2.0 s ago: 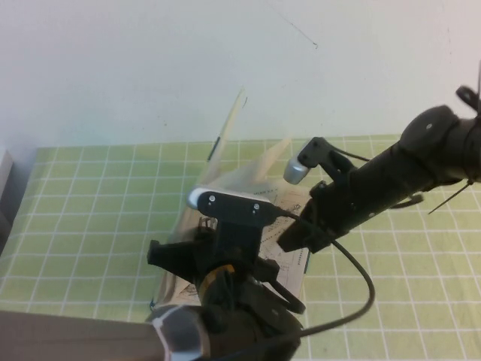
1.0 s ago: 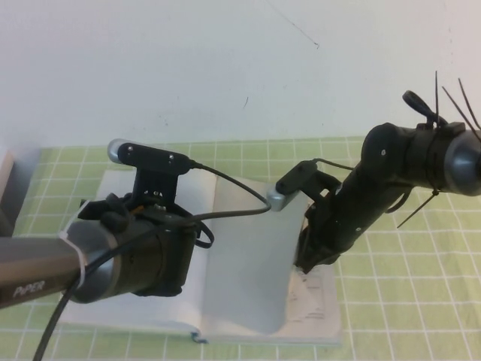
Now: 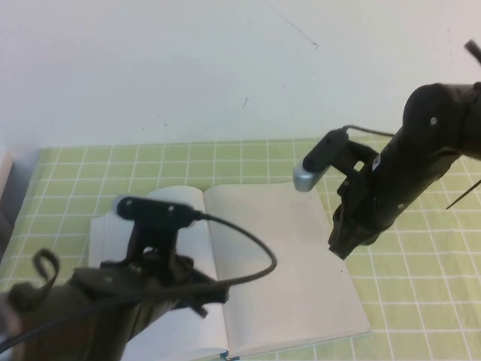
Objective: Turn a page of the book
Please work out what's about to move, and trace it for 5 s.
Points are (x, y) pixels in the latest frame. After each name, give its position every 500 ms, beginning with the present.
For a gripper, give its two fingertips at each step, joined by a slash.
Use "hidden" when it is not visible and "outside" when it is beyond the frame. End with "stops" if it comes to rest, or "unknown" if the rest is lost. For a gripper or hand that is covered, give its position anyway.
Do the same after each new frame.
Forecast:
book with white pages: (219, 273) (218, 272) (215, 268) (214, 267) (214, 267) (213, 263) (213, 260) (213, 259) (214, 256) stops
robot's left gripper: (187, 268)/(187, 268) (169, 310)/(170, 310) (167, 316)/(167, 316) (172, 281)/(172, 281) outside (182, 351)/(182, 351) (214, 346)/(215, 346) (237, 347)/(237, 347) (259, 331)/(259, 331) (258, 357)/(258, 357) (71, 228)/(72, 228)
robot's right gripper: (335, 244)/(335, 244) (366, 284)/(366, 284) (355, 320)/(355, 320) (356, 256)/(356, 256) (368, 296)/(368, 296) (362, 293)/(363, 293) (353, 285)/(353, 285) (349, 285)/(349, 285) (349, 284)/(349, 284) (477, 231)/(478, 231) outside

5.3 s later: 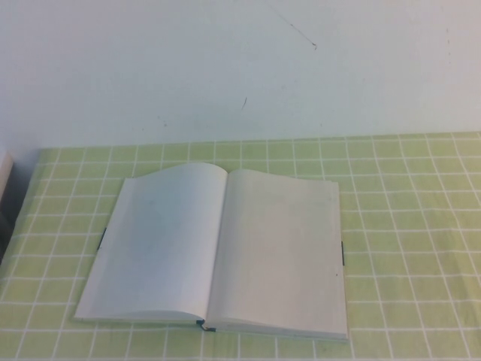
robot's left gripper: outside (58, 284)/(58, 284) (59, 283)/(59, 283) outside outside outside outside stops

